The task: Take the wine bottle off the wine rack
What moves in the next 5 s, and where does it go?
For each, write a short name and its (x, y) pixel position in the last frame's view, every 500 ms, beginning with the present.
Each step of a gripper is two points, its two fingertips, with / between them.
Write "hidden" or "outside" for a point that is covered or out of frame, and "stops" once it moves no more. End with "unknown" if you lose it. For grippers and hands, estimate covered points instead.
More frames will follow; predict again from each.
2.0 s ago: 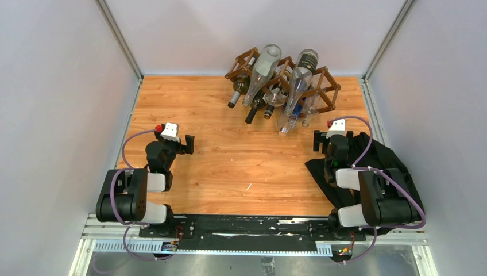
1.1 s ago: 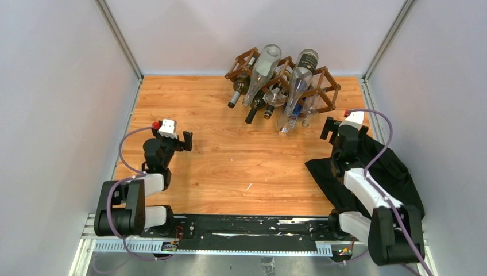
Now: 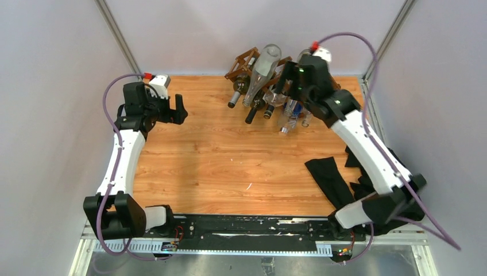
clear bottle with dark label: (263, 72) (263, 72) (262, 72) (262, 75) (261, 77) (258, 82) (245, 91) (221, 113) (211, 136) (205, 143) (200, 152)
robot's left gripper: (167, 109)/(187, 113) (171, 119)/(190, 124) (173, 121)/(192, 126) (173, 127)/(192, 132) (172, 126)/(191, 133) (174, 126)/(192, 137) (178, 127)/(194, 140) (183, 125)/(196, 143) (189, 129)/(196, 154) (194, 139)/(196, 163) (198, 140)/(197, 165)
robot's right gripper: (279, 83)/(303, 90) (243, 88)/(266, 90) (244, 90)/(264, 94) (251, 92)/(261, 94) (253, 94)/(263, 97) (251, 105)/(261, 107) (241, 116)/(251, 116) (224, 135)/(234, 134) (217, 154)/(226, 152) (214, 159)/(223, 157) (206, 167)/(214, 164)

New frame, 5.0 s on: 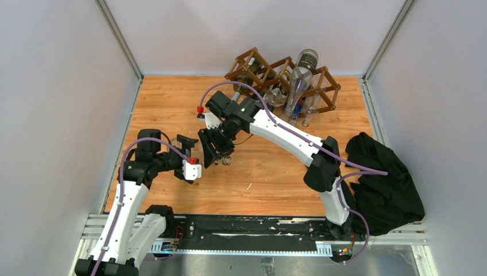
clear bottle with dark label: (200, 152) (199, 153) (198, 152) (200, 147) (203, 140) (205, 136) (207, 135) (209, 135) (214, 141) (206, 128) (205, 116)
robot's left gripper: (198, 141)/(198, 165) (200, 142)/(200, 164) (197, 141)/(204, 161) (198, 140)/(209, 158) (202, 129)/(214, 143) (206, 127)/(216, 138) (207, 123)/(216, 133) (203, 113)/(213, 124) (204, 112)/(209, 115) (199, 98)/(205, 101) (195, 85)/(202, 87)
robot's right gripper: (206, 167)/(214, 164) (204, 167)/(212, 164) (205, 153)/(219, 147) (220, 140)/(235, 133) (225, 166)/(238, 152) (207, 161)/(220, 144) (200, 158)/(214, 140) (207, 162)/(219, 145) (212, 166)/(225, 149) (226, 170)/(241, 153) (261, 186)/(279, 173)

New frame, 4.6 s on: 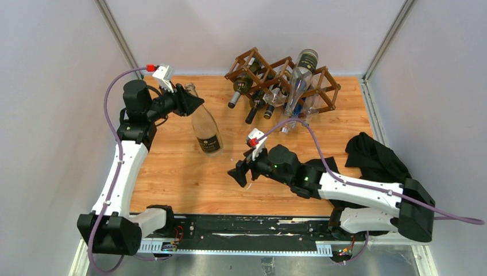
clear bottle with dark label: (205, 126) (204, 115) (203, 104) (202, 94) stops
tall clear glass bottle: (301, 78) (301, 78) (301, 78) (301, 78) (301, 77) (301, 77) (301, 76) (299, 76) (275, 89) (253, 138) (243, 198)
robot's left gripper: (198, 97)/(204, 99) (195, 85)/(202, 87) (198, 76)/(204, 78) (200, 72)/(206, 75) (189, 58)/(207, 67) (175, 76)/(195, 89) (179, 107)/(196, 120) (181, 109)/(197, 123) (179, 108)/(195, 127) (188, 121)/(199, 145) (204, 144)/(210, 169)
robot's right gripper: (228, 171)/(243, 154) (264, 184)/(283, 172) (280, 170)/(304, 163) (284, 114)/(307, 119) (284, 105)/(302, 111) (279, 101)/(294, 107) (284, 104)/(292, 108) (292, 98)/(299, 101) (278, 108)/(286, 111) (253, 133)/(261, 133) (231, 152)/(231, 152)

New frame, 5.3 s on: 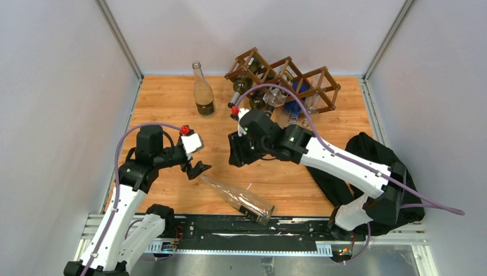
tall clear glass bottle: (242, 202) (237, 216) (232, 225) (238, 211) (244, 196) (250, 182) (237, 168) (224, 156) (219, 155) (215, 155) (198, 135)
robot's left gripper: (203, 142)/(212, 165) (192, 138)/(205, 156) (186, 131)/(200, 147) (185, 127)/(200, 142) (185, 120)/(200, 134) (186, 120)/(202, 128) (191, 125)/(205, 128) (195, 124)/(206, 124) (202, 119)/(205, 118) (200, 116)/(204, 116) (184, 108)/(191, 110)
robot's right gripper: (229, 163)/(237, 159) (240, 211)/(251, 194) (235, 232)/(240, 211) (223, 230)/(230, 209) (235, 204)/(247, 187) (244, 193)/(259, 179) (226, 171)/(244, 158) (212, 167)/(229, 154) (207, 168)/(224, 156) (203, 167)/(220, 155) (210, 185)/(225, 171)

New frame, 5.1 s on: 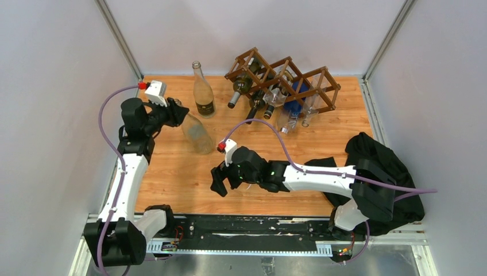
tall clear glass bottle: (195, 131) (179, 122) (173, 101) (178, 92) (181, 87) stops
green wine bottle with white label: (243, 82) (243, 82) (243, 82) (243, 82) (243, 82) (243, 82) (243, 82) (251, 88) (258, 95) stops
wooden wine rack: (283, 81) (283, 81) (283, 81) (283, 81) (283, 81) (283, 81) (283, 81) (290, 85) (296, 88) stops
dark bottle with black neck: (259, 98) (259, 98) (259, 98) (259, 98) (259, 98) (259, 98) (259, 98) (267, 104) (275, 109) stops
squat clear bottle with black cap: (277, 93) (277, 93) (277, 93) (277, 93) (277, 93) (277, 93) (277, 93) (286, 97) (294, 101) stops
blue glass bottle: (294, 107) (294, 107) (294, 107) (294, 107) (294, 107) (294, 107) (294, 107) (302, 110) (309, 114) stops
slim clear bottle: (312, 101) (312, 101) (312, 101) (312, 101) (312, 101) (312, 101) (312, 101) (322, 104) (330, 106) stops
robot's left gripper: (182, 106)/(188, 108) (172, 96)/(179, 99) (168, 75)/(176, 77) (173, 60)/(180, 62) (173, 60)/(183, 62) (158, 53)/(181, 60) (171, 92)/(189, 103) (177, 101)/(192, 112) stops
robot's right gripper: (211, 187)/(226, 172) (219, 175)/(235, 162) (251, 137)/(272, 130) (280, 111)/(303, 112) (274, 103)/(296, 106) (272, 80)/(293, 84) (281, 71)/(292, 74) (288, 75)/(291, 75) (298, 78)/(310, 81) (292, 79)/(316, 84) (251, 113)/(272, 113)

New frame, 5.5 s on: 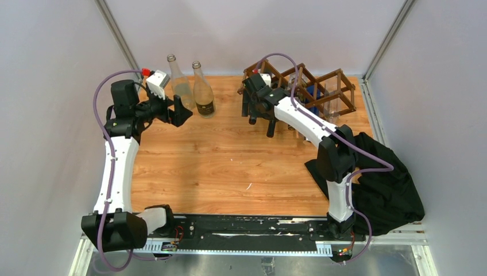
green wine bottle with white label: (256, 95) (256, 98) (257, 108) (257, 119) (256, 125) (246, 139) (221, 152) (210, 161) (210, 153) (208, 133) (207, 117)
robot's left gripper: (174, 103)/(192, 112) (177, 107)/(194, 115) (184, 114)/(200, 124) (186, 116)/(202, 128) (190, 122)/(204, 139) (200, 132)/(208, 155) (202, 140)/(204, 165) (205, 146)/(204, 170) (204, 146)/(207, 166) (204, 123)/(218, 134) (213, 120)/(223, 125)
robot's right gripper: (247, 114)/(263, 115) (252, 116)/(258, 116) (250, 130)/(257, 131) (253, 146)/(260, 147) (256, 149)/(263, 149) (252, 162)/(259, 162) (230, 174)/(236, 172) (222, 180)/(227, 176) (217, 171)/(234, 160) (237, 150)/(255, 139) (219, 150)/(234, 138)

